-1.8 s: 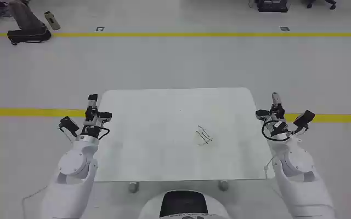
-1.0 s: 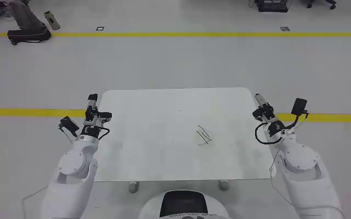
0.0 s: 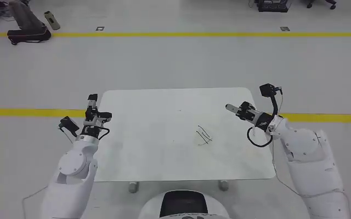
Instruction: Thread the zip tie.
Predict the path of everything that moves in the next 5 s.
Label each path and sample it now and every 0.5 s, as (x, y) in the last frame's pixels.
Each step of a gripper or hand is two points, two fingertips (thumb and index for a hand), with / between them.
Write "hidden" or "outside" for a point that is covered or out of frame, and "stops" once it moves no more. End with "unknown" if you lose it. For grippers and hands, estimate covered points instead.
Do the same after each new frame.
robot's right gripper: (226, 106)/(241, 108) (220, 127)/(238, 121) (212, 127)/(230, 116) (207, 132)/(224, 119) (200, 136)/(217, 122) (197, 138)/(213, 124) (197, 137)/(213, 124) (194, 140)/(210, 128) (192, 141)/(208, 130) (195, 145)/(211, 133) (194, 144)/(211, 130)

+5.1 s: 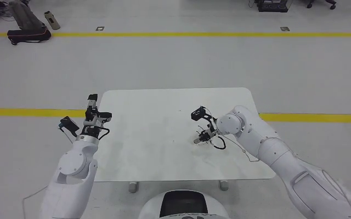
black zip tie: (202, 137) (202, 137) (202, 137) (202, 137) (202, 137) (202, 136) (201, 135) (199, 134) (196, 131) (194, 129) (191, 123)
robot's right gripper: (194, 143)/(211, 129) (199, 140)/(209, 133) (202, 138)/(206, 135) (201, 138)/(205, 134) (201, 137)/(203, 135) (199, 138)/(203, 135) (200, 137)/(200, 137) (197, 130)/(198, 130) (195, 129)/(196, 128) (193, 128)/(193, 128) (192, 121)/(192, 121)

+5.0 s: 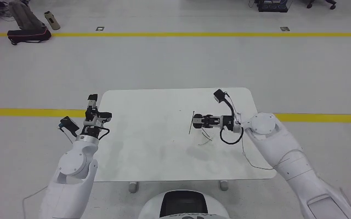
black zip tie: (191, 123) (191, 119) (189, 117) (188, 116) (186, 115) (184, 114) stops
robot's left gripper: (107, 114)/(93, 95) (112, 112)/(104, 96) (126, 119)/(123, 107) (145, 125)/(144, 111) (155, 127)/(153, 112) (163, 127)/(162, 112) (169, 124)/(167, 111) (171, 121)/(169, 108) (172, 123)/(171, 109) (177, 119)/(177, 114) (178, 119)/(178, 116)
robot's right gripper: (192, 121)/(192, 121) (192, 117)/(192, 117) (193, 115)/(193, 115) (189, 113)/(189, 114) (186, 112)/(186, 113) (185, 111)/(185, 111) (182, 113)/(182, 113) stops

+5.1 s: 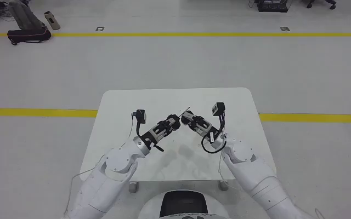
black zip tie: (181, 114) (181, 116) (179, 120) (178, 122) (179, 128) (181, 133) (184, 136) (185, 139) (186, 142) stops
robot's left gripper: (178, 118)/(178, 117) (178, 119)/(178, 119) (176, 122)/(176, 122) (175, 123)/(175, 123) (173, 133)/(173, 133) (177, 135)/(177, 135) (180, 138)/(180, 138) (180, 138)/(180, 138) (180, 142)/(180, 142) stops
robot's right gripper: (183, 113)/(183, 113) (182, 114)/(182, 114) (191, 112)/(186, 123) (194, 114)/(188, 128) (204, 123)/(196, 138) (203, 126)/(194, 142) (203, 125)/(192, 142) (204, 128)/(191, 145) (201, 132)/(194, 144) (206, 132)/(194, 149) (200, 140)/(195, 146)

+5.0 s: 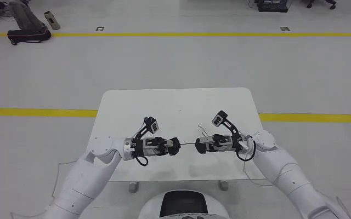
black zip tie: (186, 144) (187, 144) (188, 145) (189, 145) (189, 143) (190, 142) (190, 141) (185, 139) (182, 137) stops
robot's left gripper: (180, 144)/(180, 144) (180, 145)/(180, 144) (181, 145)/(181, 145) (181, 146)/(181, 145) (179, 149)/(179, 139) (177, 151)/(175, 134) (181, 149)/(177, 133) (183, 146)/(181, 130) (184, 145)/(182, 130) (183, 144)/(181, 129) (183, 144)/(180, 128)
robot's right gripper: (200, 140)/(195, 146) (199, 142)/(197, 146) (199, 142)/(198, 144) (199, 143)/(199, 144) (199, 143)/(199, 143) (199, 142)/(199, 142) (201, 139)/(200, 139) (195, 138)/(194, 138) (192, 137)/(192, 137) stops

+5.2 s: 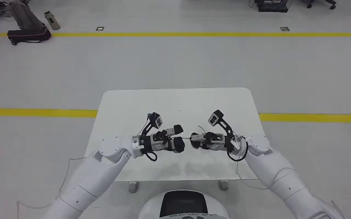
robot's left gripper: (184, 145)/(180, 128) (184, 145)/(180, 128) (184, 147)/(181, 130) (184, 146)/(183, 132) (186, 147)/(186, 135) (187, 148)/(187, 136) (188, 147)/(188, 137) (187, 147)/(188, 138) stops

